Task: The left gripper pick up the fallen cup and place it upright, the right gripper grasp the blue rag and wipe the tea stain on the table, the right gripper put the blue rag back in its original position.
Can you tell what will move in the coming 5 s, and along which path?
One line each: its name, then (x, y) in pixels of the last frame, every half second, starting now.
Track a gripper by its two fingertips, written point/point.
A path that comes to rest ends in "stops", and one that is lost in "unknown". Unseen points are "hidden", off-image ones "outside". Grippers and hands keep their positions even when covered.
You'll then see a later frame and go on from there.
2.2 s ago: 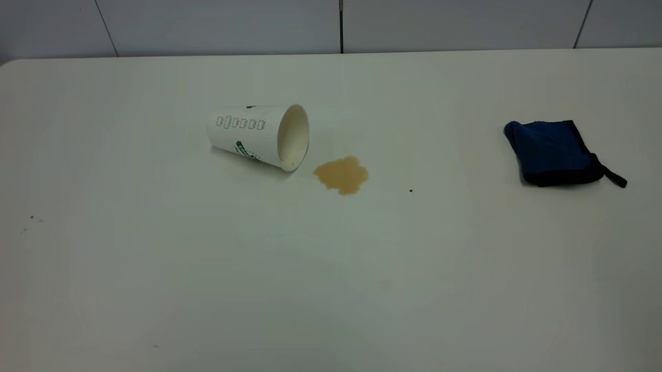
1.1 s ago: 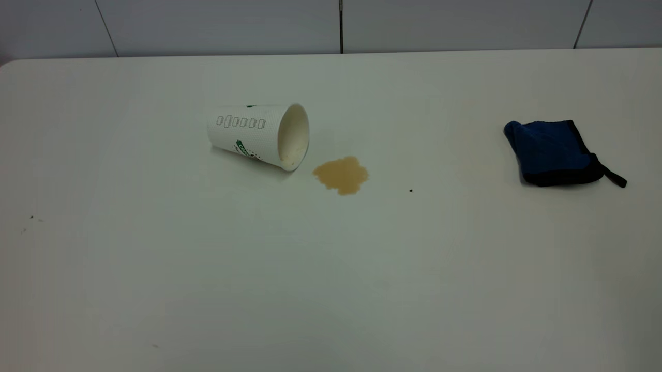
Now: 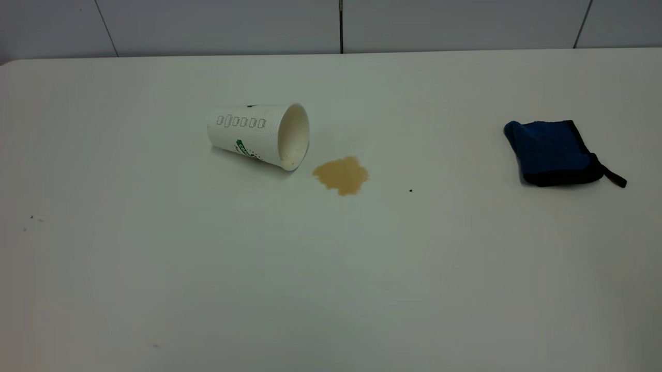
white paper cup: (260, 135) (260, 135) (260, 135) (260, 135) (260, 135) (260, 135) (260, 135) (258, 135) (247, 132) (237, 119) (239, 77)
robot's left gripper: outside outside outside outside (179, 5)/(226, 41) (265, 72)/(303, 112) (275, 71)/(306, 115) (257, 75)/(286, 119) (246, 85)/(267, 121) (247, 85)/(248, 87) (241, 24)/(241, 25)

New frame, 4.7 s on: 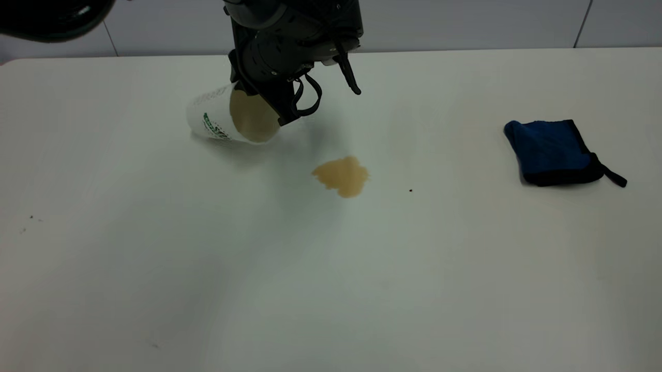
white paper cup: (234, 114) (241, 60) (238, 79) (238, 100) (240, 105) stops
robot's left gripper: (242, 80)/(243, 80) (232, 21)/(232, 21) (224, 44)/(224, 44) (228, 75)/(228, 75) (212, 78)/(237, 89) outside outside outside outside outside outside

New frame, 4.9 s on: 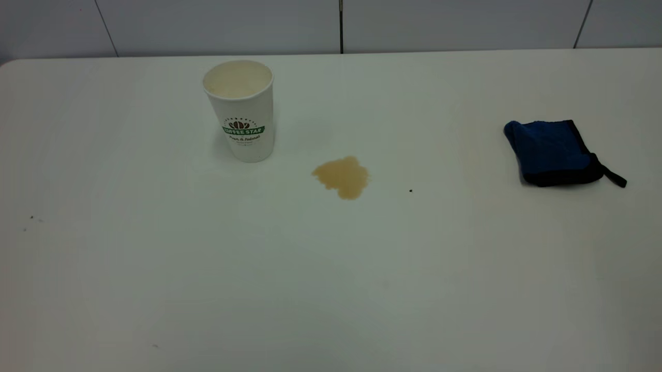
robot's right gripper: outside outside outside outside outside outside outside (608, 76)/outside (561, 123)/(610, 117) (541, 142)/(583, 135) (542, 153)/(572, 148)

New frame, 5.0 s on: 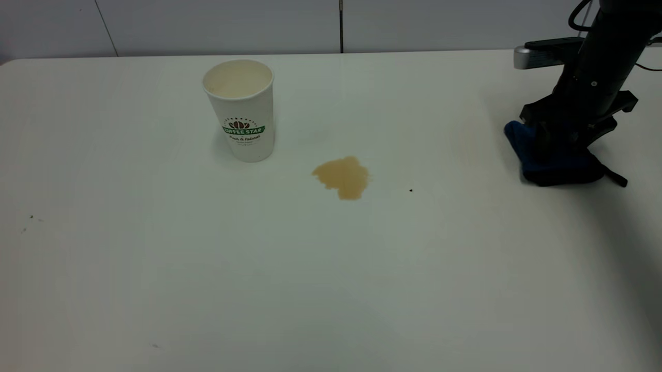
blue rag: (555, 154) (531, 160) (419, 197) (341, 217) (394, 179) (456, 148) (535, 147) stops
robot's right gripper: (542, 153)/(572, 148) (531, 155)/(534, 155) (416, 187)/(419, 186) (311, 205)/(314, 203) (329, 178)/(334, 177) (469, 142)/(486, 138) (526, 146)/(572, 131) (538, 66)/(594, 50) outside outside outside

